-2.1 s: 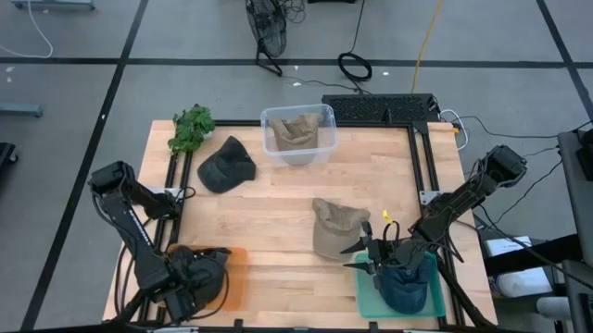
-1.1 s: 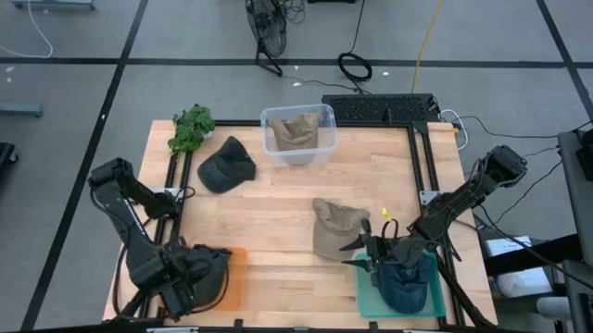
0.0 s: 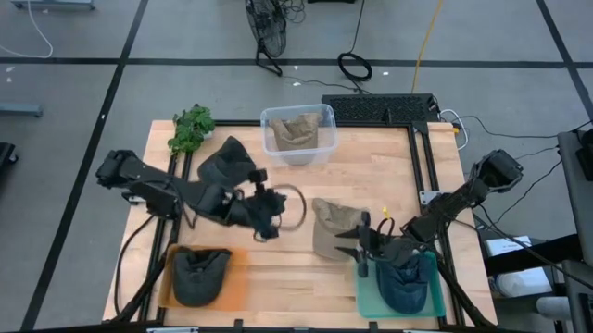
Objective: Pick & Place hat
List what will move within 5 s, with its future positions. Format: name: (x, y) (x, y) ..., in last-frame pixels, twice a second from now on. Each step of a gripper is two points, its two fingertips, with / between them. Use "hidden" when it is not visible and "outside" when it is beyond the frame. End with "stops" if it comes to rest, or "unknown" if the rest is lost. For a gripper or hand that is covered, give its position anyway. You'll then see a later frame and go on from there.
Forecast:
tan cap: (338, 228) (338, 228) (338, 228) (336, 226) (324, 213) (312, 200) (306, 176) (305, 157) (300, 149) (289, 134) (282, 127)
robot's left gripper: (286, 196)/(287, 198) (287, 184)/(287, 186) (274, 188)/(274, 190) (271, 194)/(271, 196) (269, 193)/(269, 195) (270, 192)/(270, 195) (270, 190)/(270, 192) (272, 172)/(272, 174) (270, 151)/(271, 153) (270, 146)/(270, 148) (266, 141)/(267, 143)
robot's right gripper: (335, 247)/(336, 238) (328, 231)/(330, 225) (331, 230)/(333, 224) (339, 229)/(342, 224) (334, 231)/(335, 228) (317, 207)/(317, 207) (317, 173)/(317, 173) (311, 158)/(311, 158) (314, 142)/(314, 142) (298, 127)/(298, 127) (278, 126)/(278, 126)

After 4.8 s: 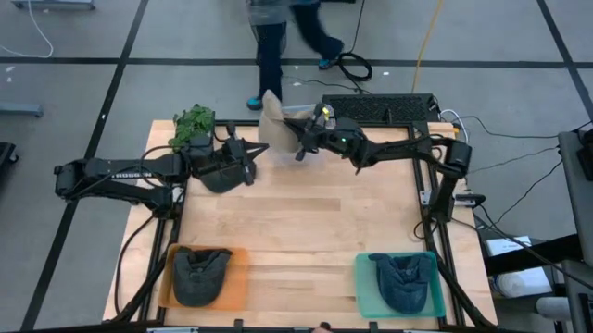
tan cap: (283, 125) (281, 129) (280, 134) (279, 137) (278, 139) (278, 141) (278, 141) (276, 144) (275, 148) (276, 145) (278, 140)
robot's left gripper: (269, 145)/(269, 147) (264, 136)/(264, 138) (266, 139)/(267, 141) (266, 139)/(267, 141) (266, 140)/(267, 141) (266, 140)/(267, 141) (266, 140)/(267, 142) (266, 140)/(267, 142) (265, 138)/(268, 149) (273, 145)/(276, 162) (273, 147)/(275, 155)
robot's right gripper: (285, 120)/(285, 120) (276, 130)/(276, 130) (277, 131)/(277, 131) (279, 128)/(279, 128) (276, 137)/(276, 137) (276, 137)/(276, 137) (276, 136)/(276, 136) (281, 126)/(281, 126) (273, 148)/(273, 148) (271, 155)/(271, 155) (272, 154)/(272, 154)

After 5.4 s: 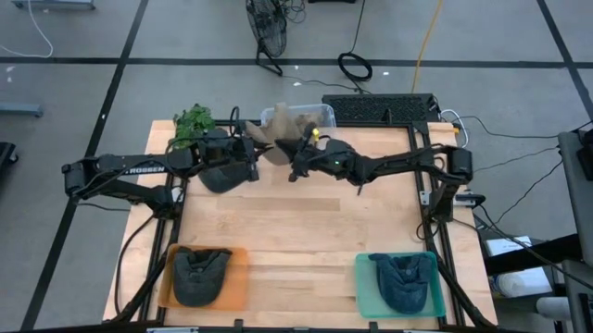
tan cap: (280, 135) (284, 121) (296, 129) (295, 130) (295, 132) (294, 132) (293, 131) (292, 130) (293, 130) (294, 127) (295, 123)
robot's left gripper: (273, 146)/(273, 147) (281, 134)/(281, 134) (296, 138)/(296, 138) (295, 137)/(295, 144) (279, 118)/(282, 127) (263, 112)/(265, 116) (266, 118)/(267, 119) (263, 123)/(264, 124) (262, 123)/(264, 125) (266, 127)/(266, 127) (272, 133)/(273, 136)
robot's right gripper: (276, 140)/(276, 140) (312, 153)/(313, 150) (324, 178)/(325, 175) (324, 178)/(325, 175) (325, 177)/(325, 174) (318, 151)/(320, 148) (293, 126)/(294, 124) (305, 118)/(307, 116) (308, 122)/(310, 120) (293, 124)/(295, 122) (295, 166)/(296, 164)

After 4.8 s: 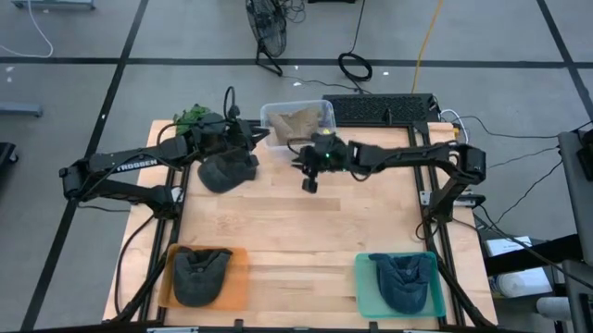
robot's left gripper: (269, 130)/(270, 133) (273, 136)/(273, 137) (271, 137)/(272, 139) (268, 150)/(268, 151) (237, 165)/(239, 174) (222, 165)/(219, 176) (221, 161)/(216, 172) (220, 155)/(216, 166) (218, 161)/(212, 172) (218, 160)/(213, 170) (210, 168)/(209, 169)
robot's right gripper: (292, 162)/(293, 160) (295, 157)/(296, 155) (296, 162)/(297, 159) (308, 192)/(309, 189) (327, 197)/(327, 194) stops

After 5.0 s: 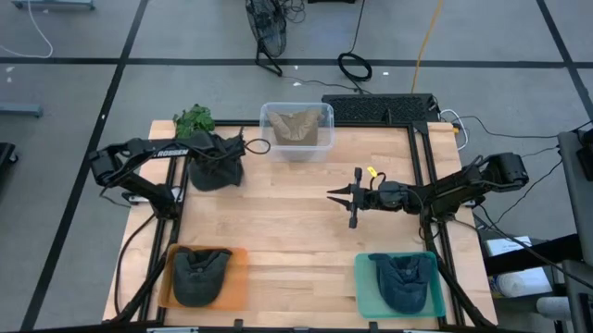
black cap: (216, 164) (213, 163) (231, 188) (221, 228) (206, 261) (206, 275) stops
robot's left gripper: (210, 168)/(209, 169) (211, 163)/(211, 164) (225, 188)/(226, 189) (215, 225)/(215, 225) (194, 263)/(195, 264) (201, 279)/(201, 280) (216, 279)/(217, 280) (209, 273)/(210, 274) (206, 271)/(208, 278) (207, 267)/(210, 277) (205, 266)/(209, 278)
robot's right gripper: (327, 196)/(327, 193) (327, 196)/(327, 193) (327, 196)/(327, 194) (327, 196)/(327, 193) (327, 195)/(327, 192) (327, 186)/(328, 183) (327, 179)/(328, 176) (327, 179)/(328, 176) (327, 180)/(328, 178) (327, 181)/(328, 179) (327, 185)/(327, 183)

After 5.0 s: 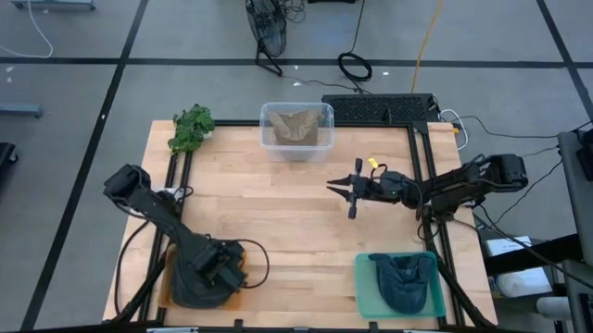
black cap: (206, 273) (206, 273) (206, 273) (206, 273) (211, 265) (214, 264) stops
orange tray: (202, 278) (202, 278) (202, 278) (203, 278) (208, 271) (209, 269) (210, 268) stops
robot's left gripper: (205, 266)/(209, 278) (204, 261)/(209, 273) (182, 285)/(188, 296) (184, 289)/(189, 301) (195, 283)/(200, 294) (196, 283)/(200, 294) (199, 281)/(202, 293) (202, 282)/(203, 285) (207, 275)/(207, 275) (193, 257)/(193, 258) (191, 268)/(191, 269)

